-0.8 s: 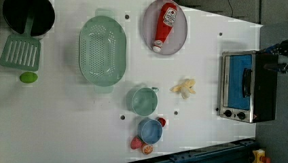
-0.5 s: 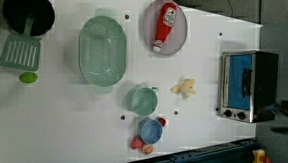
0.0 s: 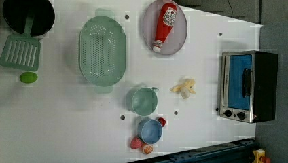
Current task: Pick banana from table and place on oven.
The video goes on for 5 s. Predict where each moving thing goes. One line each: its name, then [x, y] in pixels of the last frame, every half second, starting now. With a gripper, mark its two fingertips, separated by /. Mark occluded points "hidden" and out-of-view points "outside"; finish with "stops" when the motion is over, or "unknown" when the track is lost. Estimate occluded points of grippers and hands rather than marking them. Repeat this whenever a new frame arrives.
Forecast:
peeled toy banana: [184, 88] [184, 88] [184, 88] [185, 89] [186, 89] [188, 89] [195, 84] [232, 87] [269, 89] [279, 90] [278, 91]
black robot gripper: outside outside [206, 81]/[216, 97] [196, 79]/[206, 92] [188, 84]/[196, 94] [181, 87]/[189, 93] [191, 81]/[197, 88] [228, 83]/[236, 92] [263, 86]/[273, 95] [272, 87]/[283, 96] [272, 89]/[282, 96]

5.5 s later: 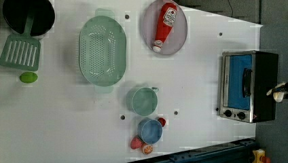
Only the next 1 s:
peeled toy banana: [278, 92] [266, 90] [266, 90]
black robot gripper: [272, 91]/[281, 97] [276, 84]/[286, 96] [279, 81]/[287, 94]

